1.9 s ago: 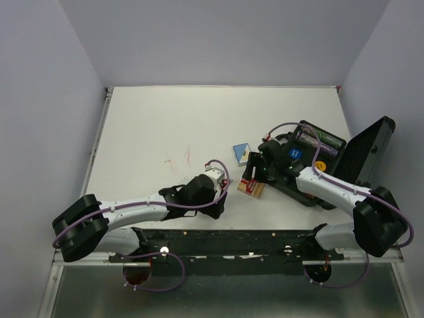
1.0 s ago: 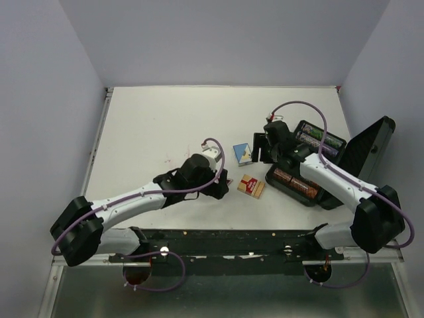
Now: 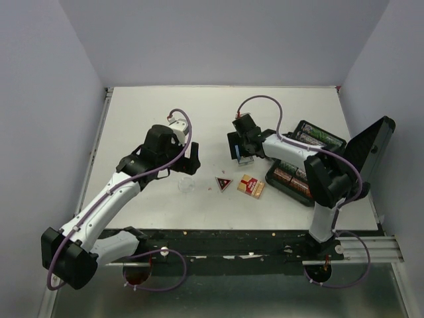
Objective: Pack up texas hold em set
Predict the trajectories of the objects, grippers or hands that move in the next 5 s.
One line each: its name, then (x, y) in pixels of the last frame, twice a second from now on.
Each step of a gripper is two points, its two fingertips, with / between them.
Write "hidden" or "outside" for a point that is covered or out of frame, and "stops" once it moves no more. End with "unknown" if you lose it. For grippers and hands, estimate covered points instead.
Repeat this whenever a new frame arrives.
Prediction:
blue card deck: (242, 154) (244, 154) (261, 147) (289, 142) (296, 151) stops
robot's right gripper: (235, 155)/(253, 151) (239, 154)/(250, 152) (246, 140)/(260, 141) (296, 140)/(309, 147) (294, 146)/(306, 154) (293, 146)/(305, 154) (293, 146)/(305, 154) (293, 143)/(312, 153) (287, 134)/(301, 140) (276, 135)/(290, 139) (274, 137)/(291, 143)

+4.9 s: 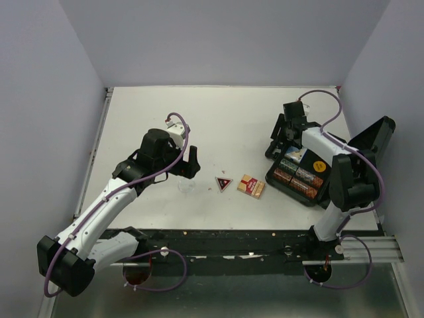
red and yellow card deck: (251, 186) (251, 186) (251, 186) (251, 186) (251, 186) (251, 186) (251, 186) (253, 174) (292, 149) (319, 160) (324, 164)
robot's left gripper: (180, 160)/(199, 167) (180, 160)/(199, 167) (180, 160)/(199, 167) (176, 165)/(196, 172) (177, 172)/(196, 177) (179, 166)/(198, 172) (179, 163)/(198, 170) stops
robot's right gripper: (276, 138)/(291, 143) (273, 135)/(292, 141) (278, 137)/(298, 143) (267, 149)/(288, 152) (245, 169)/(264, 164) (242, 185)/(257, 171) (244, 191)/(255, 177) (242, 180)/(252, 170) (285, 141)/(300, 142) (319, 153)/(334, 160) (320, 158)/(334, 165)

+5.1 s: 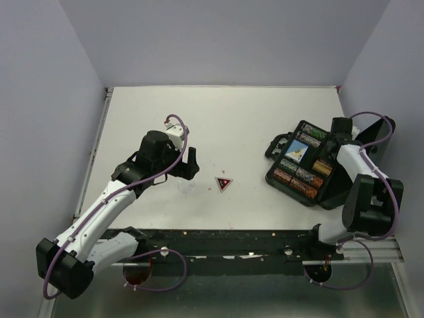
robot's right gripper: (320, 157)/(334, 165) (320, 156)/(333, 165) (317, 157)/(330, 165) (317, 159)/(330, 167) (316, 153)/(335, 164) (316, 145)/(333, 152) (309, 145)/(325, 152) (308, 144)/(326, 152) (311, 143)/(331, 152) (308, 150)/(328, 158) (304, 140)/(324, 148)

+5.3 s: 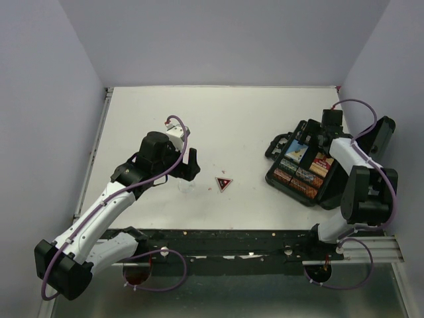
red and black triangular marker: (223, 184) (223, 184) (223, 184) (223, 184) (223, 184) (223, 184) (223, 184) (223, 184) (223, 184) (224, 184) (231, 177)
robot's left gripper: (181, 161)/(200, 169) (181, 161)/(200, 169) (181, 161)/(200, 169) (181, 161)/(200, 169) (181, 162)/(200, 170) (174, 158)/(193, 164) stops
robot's right gripper: (301, 143)/(321, 151) (304, 143)/(323, 151) (307, 149)/(327, 158) (306, 148)/(325, 156) (303, 143)/(323, 150) (251, 147)/(270, 146) (218, 173)/(236, 167) (216, 181)/(234, 175) (217, 184)/(234, 177) (219, 185)/(232, 179) (223, 184)/(236, 179)

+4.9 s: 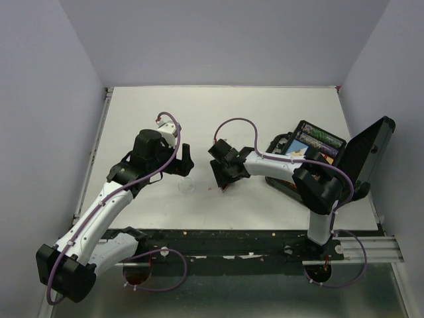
red and black triangular marker: (225, 184) (256, 153) (296, 152) stops
robot's left gripper: (173, 158)/(193, 164) (173, 158)/(193, 164) (173, 157)/(193, 164) (173, 157)/(193, 164) (173, 157)/(193, 164) (174, 157)/(193, 164) (169, 156)/(189, 161) (145, 149)/(168, 149) stops
robot's right gripper: (220, 184)/(233, 179) (252, 150)/(267, 149) (291, 148)/(306, 152) (293, 148)/(307, 152) (293, 148)/(307, 152) (291, 147)/(311, 152) (294, 127)/(316, 131) (220, 159)/(239, 153) (185, 185)/(202, 176) (179, 189)/(195, 179) (179, 189)/(194, 179)

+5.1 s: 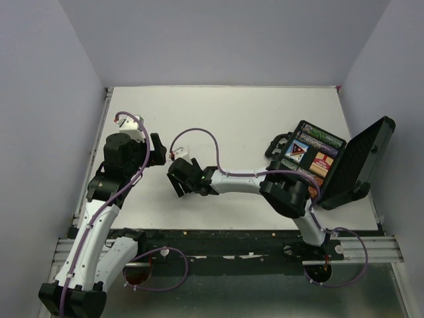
clear round dealer button: (186, 185) hidden (215, 165) (293, 152) (319, 163) stops
robot's right gripper: (179, 188)/(193, 179) (181, 187)/(193, 179) (206, 164)/(220, 158) (287, 140)/(302, 144) (315, 155)/(329, 163) (317, 157)/(331, 164) (317, 158)/(331, 165) (317, 158)/(331, 165) (315, 158)/(333, 167) (316, 148)/(335, 156) (316, 119)/(337, 126)

